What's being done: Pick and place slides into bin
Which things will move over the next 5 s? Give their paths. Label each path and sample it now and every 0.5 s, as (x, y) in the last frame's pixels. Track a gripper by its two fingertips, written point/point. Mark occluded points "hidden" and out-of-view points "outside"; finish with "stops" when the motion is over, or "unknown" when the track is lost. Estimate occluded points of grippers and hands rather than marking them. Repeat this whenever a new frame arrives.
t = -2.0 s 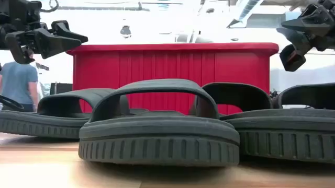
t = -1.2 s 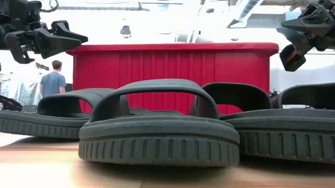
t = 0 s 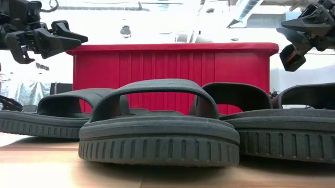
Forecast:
robot's left gripper: (86, 40)/(79, 44) (84, 36)/(75, 39) outside outside outside outside outside outside outside outside outside
robot's right gripper: (281, 27)/(277, 31) (281, 27)/(277, 31) (281, 21)/(277, 26) outside outside outside outside outside outside outside (324, 83)/(320, 84)

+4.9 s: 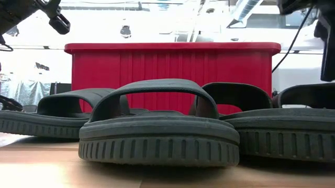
robot's right gripper: (329, 82)/(326, 84) outside/(331, 84) (333, 122)/(321, 117) (328, 96)/(317, 94) (325, 93)/(315, 92) (326, 94)/(320, 92) (309, 95)/(308, 95) outside outside outside/(328, 71) (332, 97)/(321, 88)

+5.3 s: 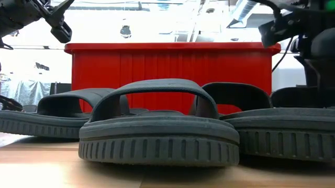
black slide sandal: (308, 105) (305, 103) (297, 64) (275, 21) (188, 1) hidden hidden hidden hidden hidden hidden
robot's left gripper: outside outside outside outside outside outside (79, 3)/outside stops
robot's right gripper: (325, 114)/(315, 104) (318, 104)/(318, 104) outside (285, 13)/(285, 13) (198, 4)/(198, 4) (206, 37)/(206, 37) (204, 66)/(204, 66) (201, 83)/(201, 83) (200, 84)/(200, 84) stops

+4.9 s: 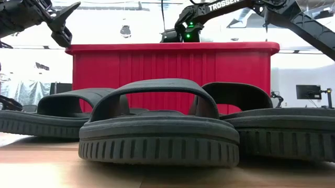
robot's right gripper: (198, 84)/(199, 83) (198, 84)/(199, 83) (197, 85)/(198, 84) (197, 86)/(200, 84) (197, 86)/(201, 84) (207, 87)/(208, 87) (209, 91)/(209, 91) (212, 99)/(212, 99) (199, 100)/(199, 100) (219, 96)/(219, 96) (219, 100)/(219, 100)

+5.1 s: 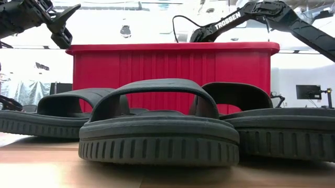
robot's right gripper: (217, 100)/(217, 100) (203, 101)/(203, 101) (191, 86)/(191, 86) (188, 86)/(188, 86) (190, 93)/(190, 93) (201, 99)/(201, 99) (204, 96)/(204, 96) (189, 93)/(189, 93) (188, 94)/(188, 94) (197, 96)/(197, 96) (199, 96)/(199, 96)

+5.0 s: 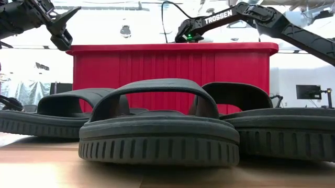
robot's left gripper: (80, 8)/outside (80, 8)/outside (80, 8)/outside (80, 8)/outside (80, 8)/outside (80, 9)/outside (80, 9)/outside (80, 5)/outside outside outside outside
robot's right gripper: (199, 96)/(199, 96) (202, 96)/(202, 96) (197, 96)/(197, 96) (168, 82)/(168, 82) (180, 91)/(180, 91) (198, 96)/(198, 96) (179, 78)/(179, 78) (169, 29)/(169, 29) outside outside/(219, 0) (248, 15)/(247, 23)

